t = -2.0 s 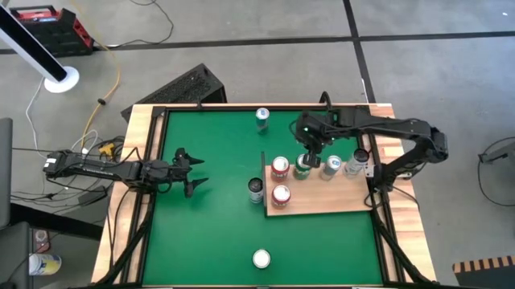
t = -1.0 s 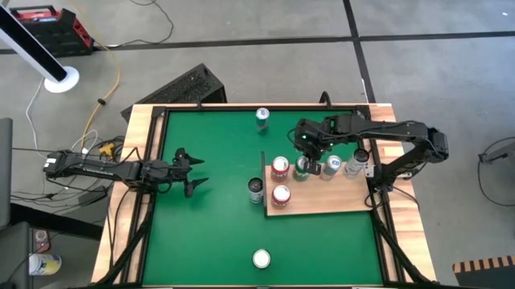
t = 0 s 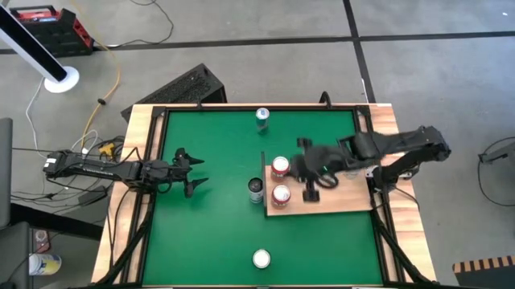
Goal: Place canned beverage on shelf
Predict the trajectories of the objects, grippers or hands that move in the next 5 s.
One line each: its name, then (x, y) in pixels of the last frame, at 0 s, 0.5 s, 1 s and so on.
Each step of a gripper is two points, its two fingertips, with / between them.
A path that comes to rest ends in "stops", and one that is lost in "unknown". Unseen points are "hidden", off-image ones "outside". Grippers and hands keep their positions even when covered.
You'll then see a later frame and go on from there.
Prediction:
robot's right gripper: (286, 175)/(286, 175) (280, 237)/(280, 235) outside/(278, 287) outside/(276, 287) (273, 284)/(264, 264) (267, 280)/(256, 255) (264, 270)/(256, 247) (265, 268)/(258, 245) (266, 271)/(258, 248) (266, 273)/(259, 252) (266, 268)/(260, 252)

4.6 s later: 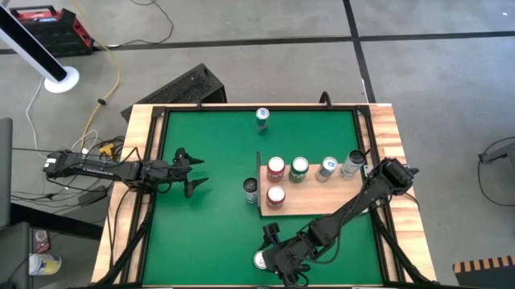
green soda can: (262, 258) (262, 258) (274, 245) (303, 236) (307, 235) (307, 235) (307, 235) (306, 235) (306, 235) (306, 233) (304, 218)
robot's right gripper: (266, 272)/(259, 252) (266, 268)/(261, 252) (279, 255)/(275, 237) (307, 220)/(307, 209) (315, 247)/(313, 240) (310, 251)/(307, 231) (308, 245)/(305, 223) (309, 243)/(307, 221) (306, 246)/(305, 225) (307, 243)/(305, 225) (305, 227)/(304, 207)

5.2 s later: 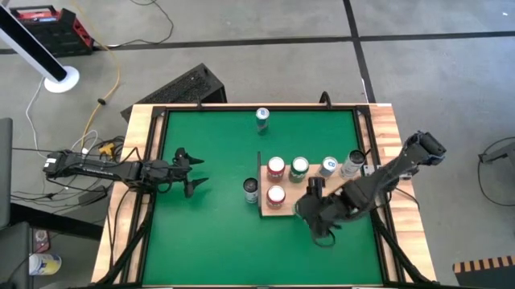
green soda can: (303, 209) (300, 199) stops
robot's right gripper: (303, 217)/(302, 198) (299, 207)/(299, 189) (302, 209)/(302, 188) (302, 206)/(302, 186) (301, 205)/(302, 185) (298, 201)/(299, 179) (293, 202)/(294, 180) (285, 175)/(286, 155) (262, 121)/(268, 106) (255, 111)/(265, 99) (254, 109)/(263, 97)

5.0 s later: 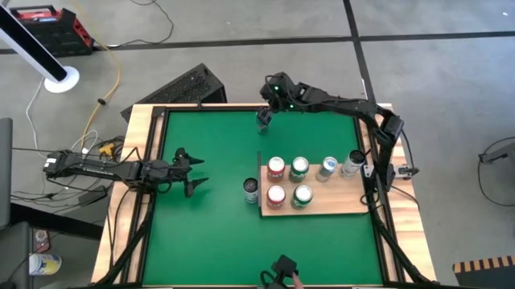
slim blue and silver can: (262, 120) (262, 120) (262, 120) (262, 120) (262, 120) (262, 120) (262, 120) (262, 119) (268, 122) (303, 153) (326, 177)
robot's right gripper: (254, 109)/(263, 97) (255, 112)/(265, 99) (254, 114)/(264, 99) (254, 115)/(263, 102) (255, 116)/(264, 103) (256, 116)/(266, 103) (255, 121)/(265, 107) (257, 119)/(264, 110) (256, 113)/(263, 103) (290, 133)/(294, 119) (333, 188)/(333, 173)

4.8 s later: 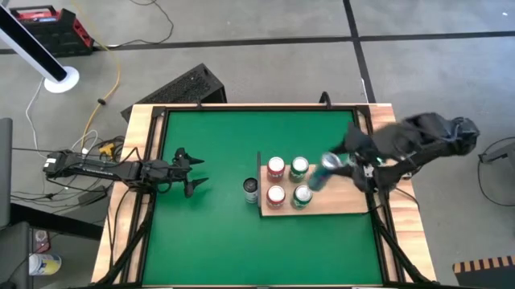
slim blue and silver can: (323, 172) (329, 186) (333, 197) (331, 195) stops
robot's right gripper: (324, 170)/(324, 154) (335, 200)/(336, 185) (328, 198)/(332, 184) (327, 194)/(334, 181) (325, 196)/(331, 183) (324, 195)/(330, 182) (323, 196)/(329, 183) (323, 197)/(330, 184) (322, 199)/(330, 182) (321, 201)/(327, 182) (302, 198)/(304, 177)

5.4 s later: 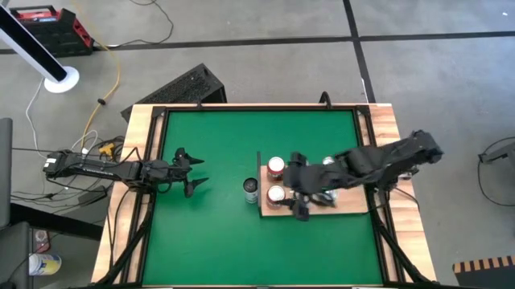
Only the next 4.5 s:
robot's left gripper: (205, 162)/(209, 178) (205, 162)/(209, 178) (205, 162)/(209, 178) (205, 162)/(209, 178) (205, 162)/(209, 178) (208, 168)/(211, 176) (204, 163)/(210, 165) (220, 161)/(219, 177) (242, 177)/(242, 196) (244, 175)/(245, 194)
robot's right gripper: (275, 200)/(276, 179) (285, 205)/(285, 183) (302, 208)/(303, 185) (303, 201)/(305, 179) (302, 200)/(303, 178) (302, 199)/(303, 177) (302, 200)/(303, 178) (303, 201)/(303, 179) stops

